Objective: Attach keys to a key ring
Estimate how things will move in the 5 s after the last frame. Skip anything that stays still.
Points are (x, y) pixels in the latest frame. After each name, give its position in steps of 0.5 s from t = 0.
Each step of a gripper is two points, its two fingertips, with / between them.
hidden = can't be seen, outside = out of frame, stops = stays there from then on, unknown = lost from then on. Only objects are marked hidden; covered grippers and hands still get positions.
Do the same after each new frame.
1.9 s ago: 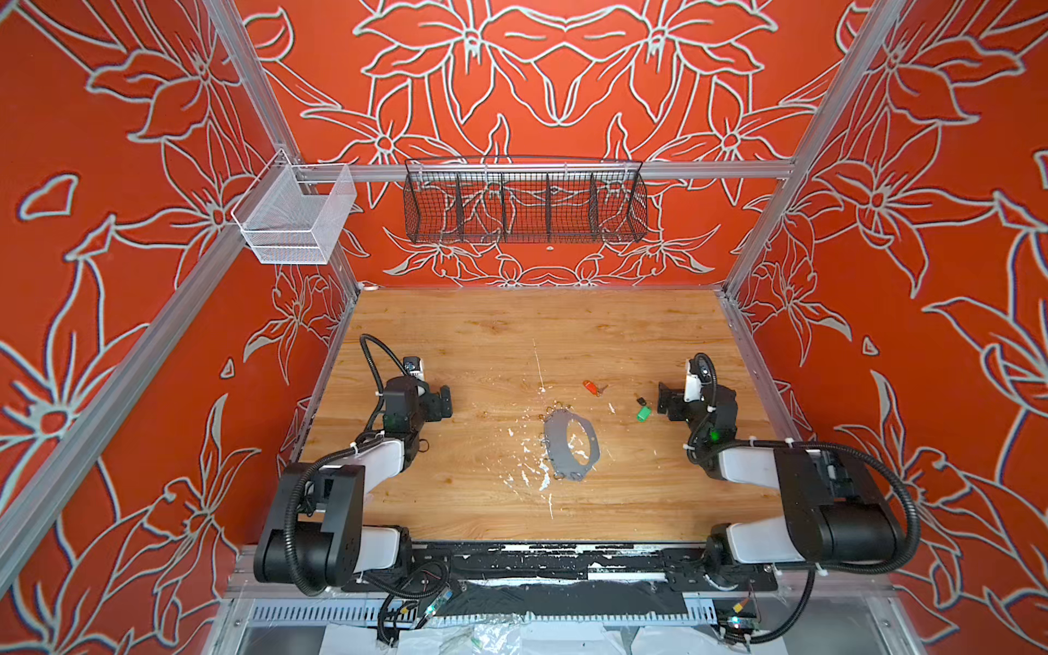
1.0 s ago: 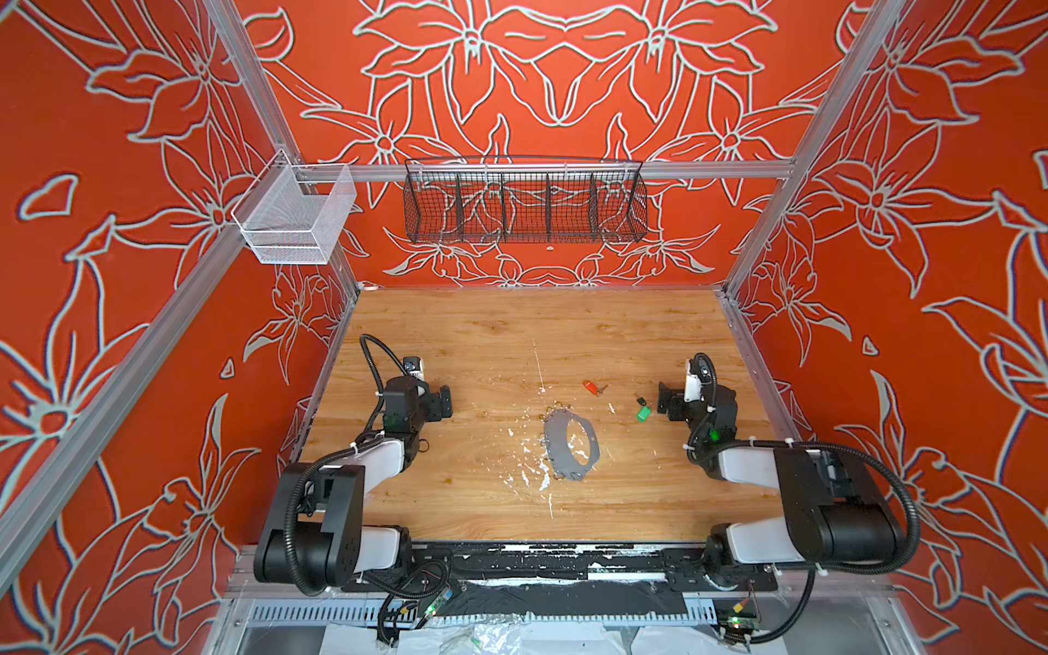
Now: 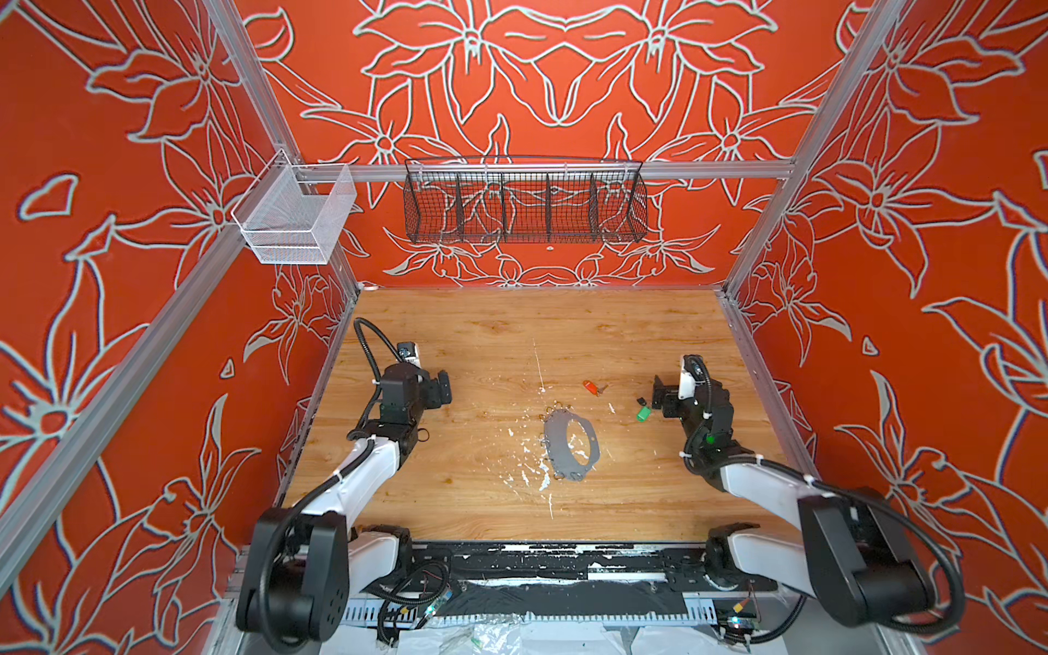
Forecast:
left gripper: (445, 373)/(442, 398) (443, 372)/(436, 394) (457, 402)/(437, 422) (501, 420)/(493, 439) (545, 438)/(549, 455) (576, 453)/(583, 466) (573, 465)/(580, 477) (575, 468)/(581, 477) (576, 472)/(580, 480) stops
right gripper: (657, 380)/(660, 406) (675, 373)/(674, 397) (650, 409)/(651, 426) (657, 404)/(657, 426) (665, 400)/(664, 426) stops

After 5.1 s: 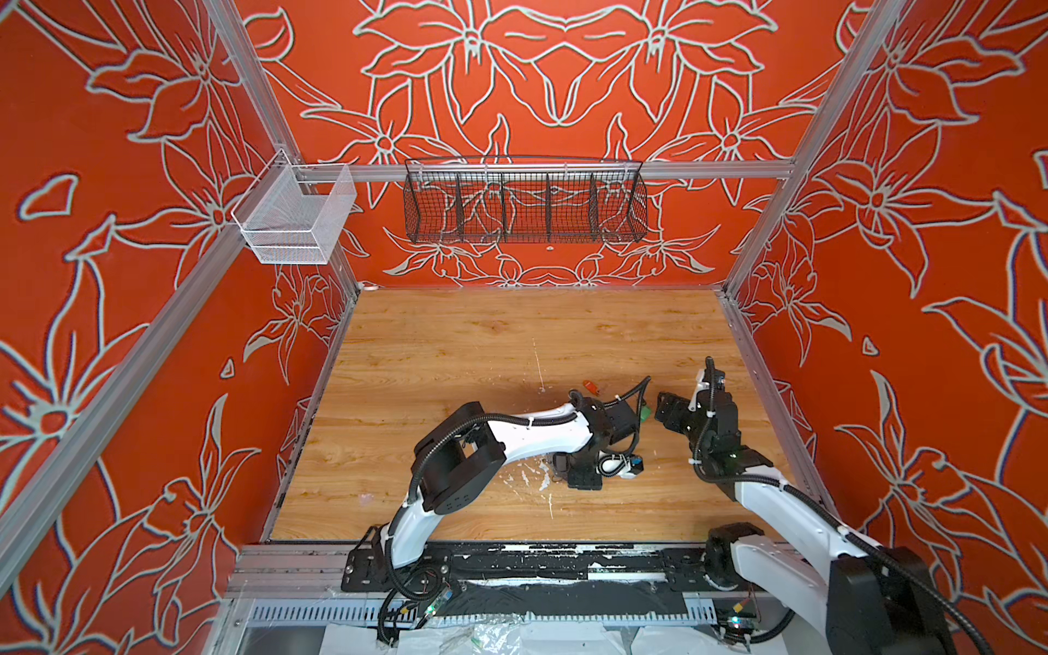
grey metal plate with key rings: (571, 444) (571, 447) (571, 450) (562, 471) (564, 487) (554, 475) (558, 491) (552, 483) (552, 493) (545, 492) (539, 490)
left gripper: (576, 478)/(578, 481) (580, 473)/(581, 477) (588, 451)/(590, 455) (575, 447)/(575, 450) (564, 447)/(564, 450) (564, 458)/(564, 461) (565, 464)/(565, 468) (561, 461)/(561, 464) (555, 455)/(555, 459) stops
right gripper: (661, 395)/(660, 419) (661, 393)/(658, 418) (640, 392)/(643, 418) (622, 395)/(609, 419) (603, 420)/(594, 444) (582, 444)/(580, 469) (569, 458)/(566, 475) (558, 458)/(558, 469) (550, 453)/(554, 461) stops

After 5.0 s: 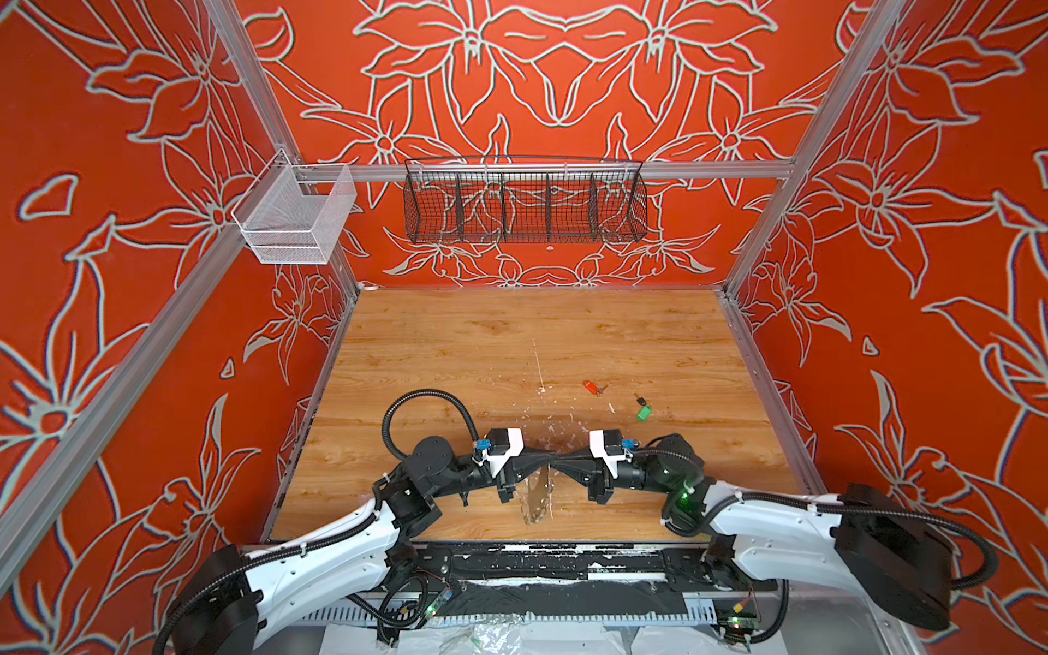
grey metal plate with key rings: (539, 490) (542, 474) (550, 474) (553, 472) (554, 476) (557, 488) stops
left gripper: (553, 454)/(553, 457) (546, 425)/(553, 446) (543, 421)/(553, 446) (549, 438)/(557, 462) (555, 445)/(562, 466) (559, 462)/(563, 473) (562, 468)/(565, 475) stops

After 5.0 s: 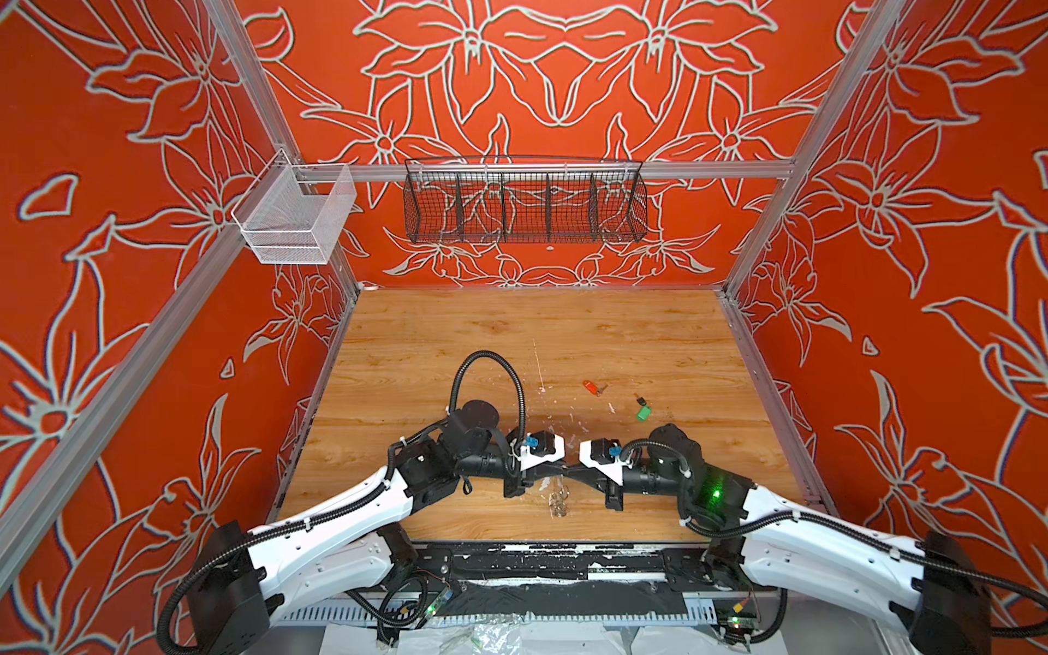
grey metal plate with key rings: (557, 488) (555, 490) (557, 491) (556, 489) (551, 480) (542, 460) (537, 451) stops
left gripper: (567, 467)/(567, 470) (567, 467)/(567, 470) (567, 467)/(567, 470) (567, 466)/(567, 470) (559, 452)/(559, 456) (541, 431)/(542, 434) (535, 417)/(537, 421) stops
right gripper: (562, 470)/(562, 473) (561, 470)/(561, 473) (560, 472)/(560, 475) (563, 469)/(562, 475) (572, 450)/(566, 474) (594, 419)/(579, 440) (603, 397)/(596, 417) (601, 388)/(605, 408) (599, 379)/(603, 396) stops

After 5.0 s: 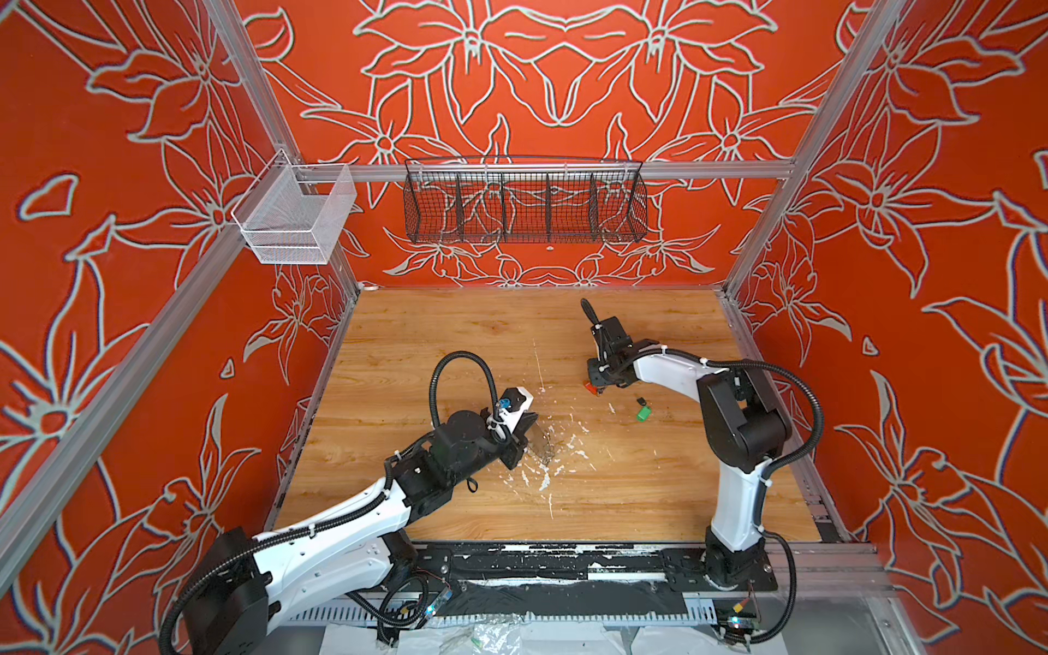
key with orange tag: (594, 388) hidden hidden hidden hidden hidden hidden hidden hidden (592, 402) (577, 421)
right gripper: (591, 378)/(598, 391) (575, 388)/(579, 395) (587, 387)/(590, 392) (598, 397)/(600, 402) (598, 405)/(600, 410) (596, 408)/(598, 413) (592, 404)/(594, 409) (592, 403)/(593, 408) (594, 404)/(596, 409) (592, 409)/(593, 414) (574, 422)/(574, 425)

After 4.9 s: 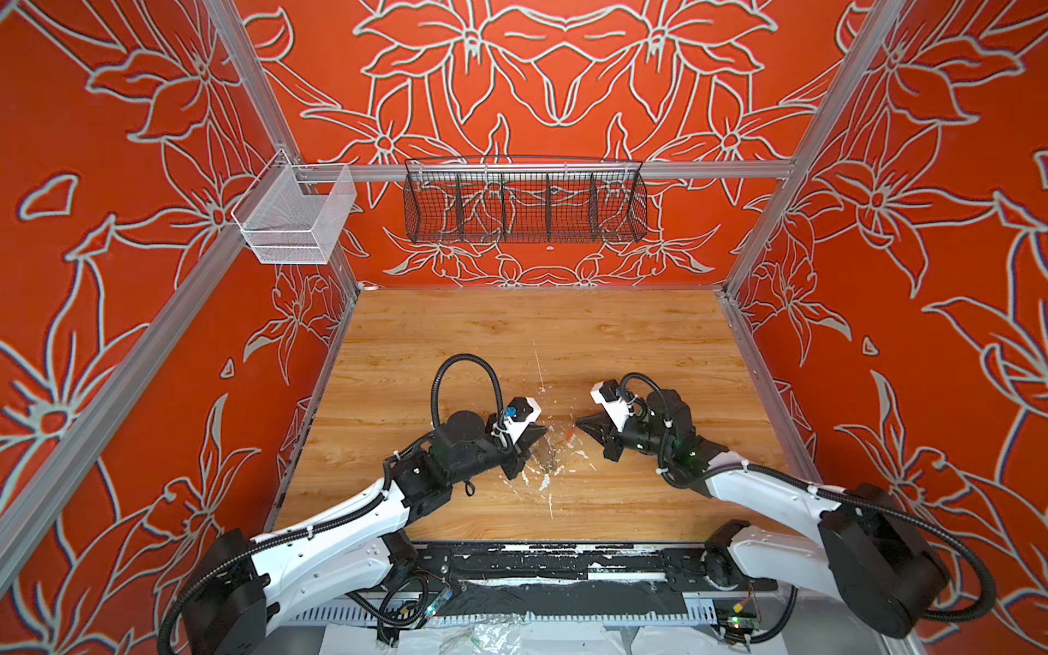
grey metal plate with key rings: (545, 454) (547, 458) (547, 458) (550, 459) (557, 462) (558, 465) (563, 480) stops
key with orange tag: (578, 419) (573, 427) (595, 426) (605, 426) (598, 426) (591, 434) (585, 454) (576, 463) stops
left gripper: (545, 426)/(547, 429) (549, 429)/(550, 432) (549, 429)/(550, 432) (552, 430)/(554, 433) (562, 432)/(563, 436) (567, 437)/(567, 440) (570, 450)/(570, 454) stops
right gripper: (575, 421)/(575, 424) (570, 427)/(570, 431) (591, 426)/(591, 430) (601, 426)/(601, 429) (594, 426)/(594, 429) (588, 434)/(588, 437) (585, 454)/(585, 457) (575, 465)/(575, 468) stops

